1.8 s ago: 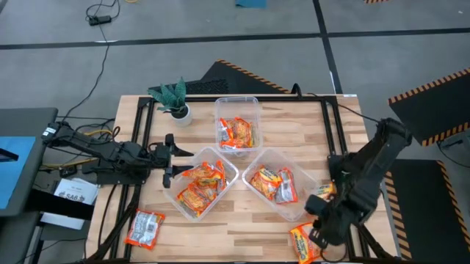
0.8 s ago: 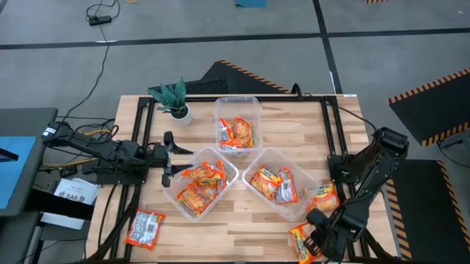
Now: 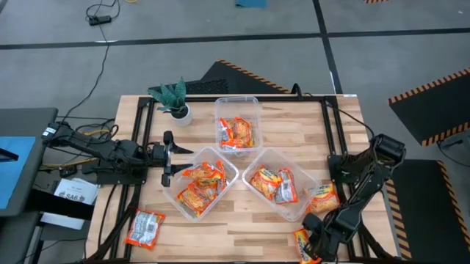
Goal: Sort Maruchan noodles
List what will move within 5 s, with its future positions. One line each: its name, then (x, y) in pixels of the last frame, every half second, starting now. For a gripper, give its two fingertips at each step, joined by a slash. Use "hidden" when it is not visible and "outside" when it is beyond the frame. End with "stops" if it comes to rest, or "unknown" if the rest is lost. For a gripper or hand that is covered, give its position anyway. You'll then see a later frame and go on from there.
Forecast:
orange Maruchan noodle packet: (309, 245) (309, 244) (309, 244) (311, 245) (300, 243) (280, 215) (282, 185) stops
robot's right gripper: (313, 242)/(316, 237) (314, 246)/(321, 238) (307, 238)/(316, 228) (309, 236)/(315, 228) (310, 245)/(310, 245) (274, 196)/(274, 196) (293, 176)/(294, 173) (297, 194)/(300, 189) (326, 210)/(329, 205) (326, 213)/(331, 207) (323, 212)/(329, 203)

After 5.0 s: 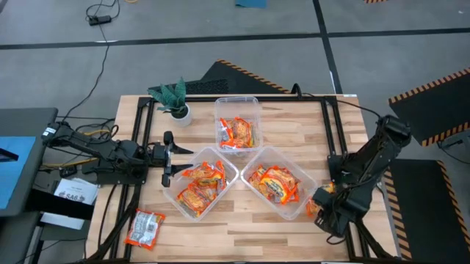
orange Maruchan noodle packet: (322, 199) (323, 199) (323, 199) (323, 199) (323, 203) (323, 207) (322, 209) (322, 209) (322, 207) (321, 210) (298, 229)
robot's right gripper: (323, 212)/(329, 203) (320, 212)/(324, 202) (322, 210)/(324, 201) (322, 209)/(323, 200) (325, 206)/(325, 206) (323, 223)/(323, 223) (318, 226)/(321, 220) (317, 221)/(324, 209) (318, 220)/(323, 209) (322, 214)/(322, 214) (308, 236)/(308, 236)

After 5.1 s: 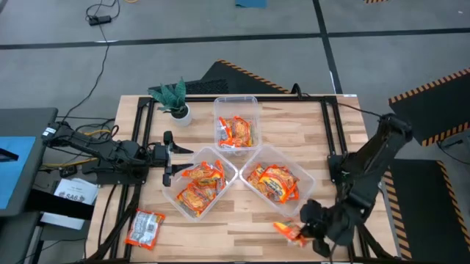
orange Maruchan noodle packet: (292, 233) (270, 190) (248, 147) (231, 117) (234, 121) (237, 124) stops
orange noodle packet with white label: (145, 229) (145, 229) (145, 229) (145, 229) (145, 229) (145, 229) (145, 229) (145, 229) (147, 229) (151, 239) (176, 224)
robot's left gripper: (194, 152)/(194, 163) (193, 151)/(194, 162) (192, 147)/(193, 158) (193, 148)/(194, 159) (194, 158)/(193, 169) (178, 203)/(175, 215) (149, 220)/(151, 231) (148, 221)/(153, 229) (149, 216)/(155, 223) (159, 232)/(159, 233) (175, 232)/(175, 232)
robot's right gripper: (301, 237)/(301, 237) (277, 206)/(277, 206) (243, 141)/(243, 141) (234, 121)/(235, 119) (245, 126)/(250, 116) (250, 138)/(254, 126) (252, 136)/(257, 125) (254, 132)/(260, 121) stops

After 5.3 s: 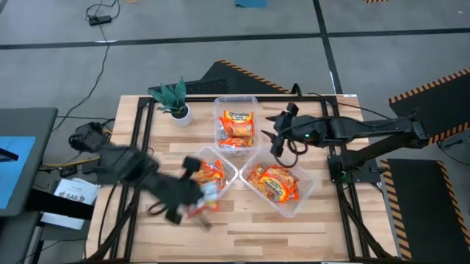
orange noodle packet with white label: (201, 198) (250, 169) (260, 176) (270, 174) stops
robot's left gripper: (204, 196)/(204, 196) (247, 167)/(247, 167) (261, 168)/(261, 168) (275, 167)/(275, 167) (268, 164)/(266, 170) (246, 164)/(243, 173) (220, 178)/(216, 187) (200, 179)/(197, 188) (193, 164)/(193, 164) (187, 164)/(187, 164) (186, 160)/(186, 160)
robot's right gripper: (261, 131)/(266, 119) (269, 138)/(273, 125) (270, 135)/(275, 122) (271, 135)/(276, 122) (271, 136)/(276, 123) (271, 136)/(276, 123) (270, 141)/(275, 129) (273, 161)/(278, 149) (280, 151)/(281, 149) (289, 149)/(289, 149) (291, 158)/(291, 158)

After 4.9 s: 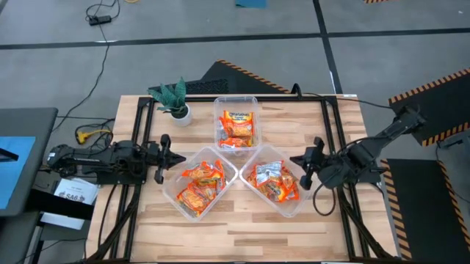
robot's right gripper: (290, 159)/(290, 159) (293, 150)/(293, 150) (293, 152)/(293, 152) stops

